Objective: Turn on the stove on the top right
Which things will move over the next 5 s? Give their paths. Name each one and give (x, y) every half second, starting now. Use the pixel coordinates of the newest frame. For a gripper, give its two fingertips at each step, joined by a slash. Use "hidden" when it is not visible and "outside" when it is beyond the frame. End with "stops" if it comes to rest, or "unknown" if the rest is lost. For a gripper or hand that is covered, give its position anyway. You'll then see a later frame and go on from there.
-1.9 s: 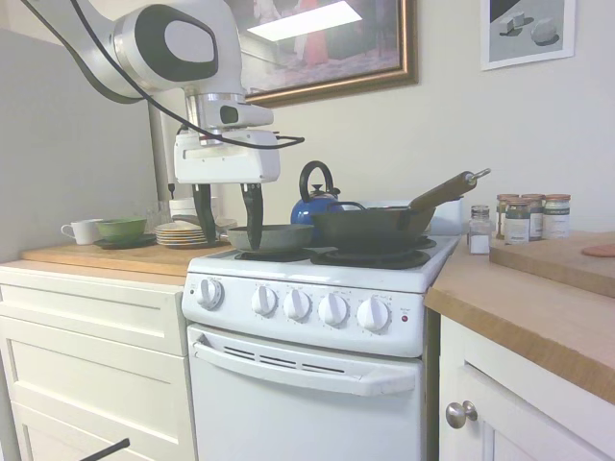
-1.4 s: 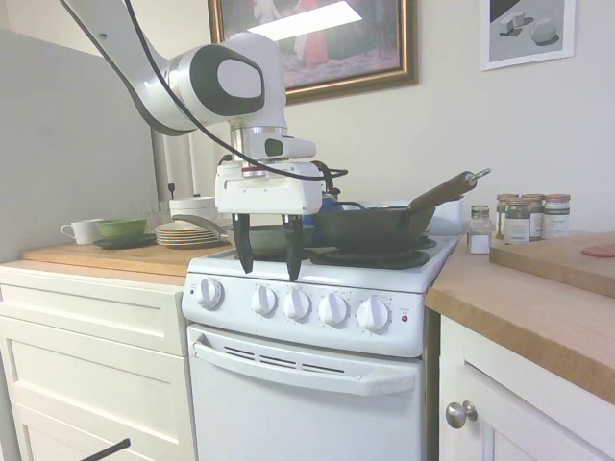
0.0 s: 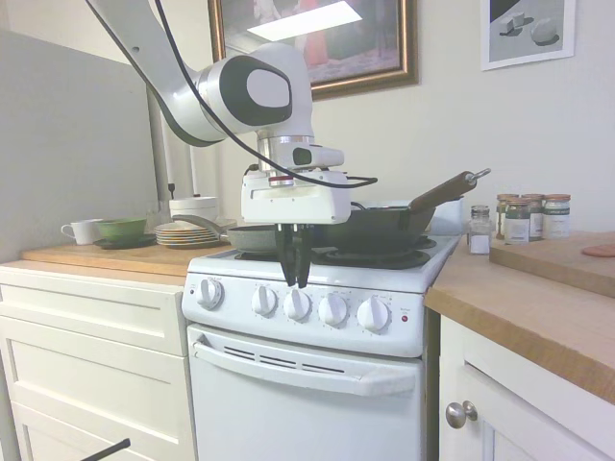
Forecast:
gripper: (300, 282)/(293, 281) (306, 283)/(306, 283) (323, 288)/(323, 288) (334, 297)/(334, 297) (334, 301)/(334, 301) (332, 301)/(332, 301) (331, 303)/(331, 303) (329, 302)/(329, 302) (299, 306)/(299, 306) (302, 304)/(302, 304) (307, 294)/(307, 294)

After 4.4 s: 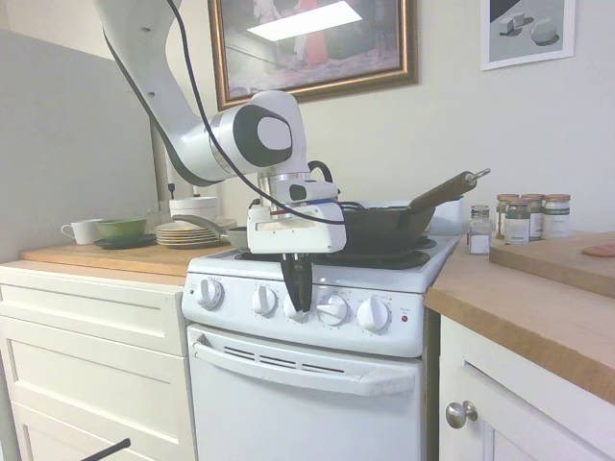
gripper: (301, 306)/(301, 306) (306, 293)/(306, 293) (307, 302)/(307, 302) (311, 299)/(311, 299) (315, 298)/(315, 298) (317, 303)/(317, 303) (318, 311)/(318, 311) (319, 317)/(319, 317) (316, 318)/(316, 318) (302, 295)/(302, 295) (284, 287)/(284, 287)

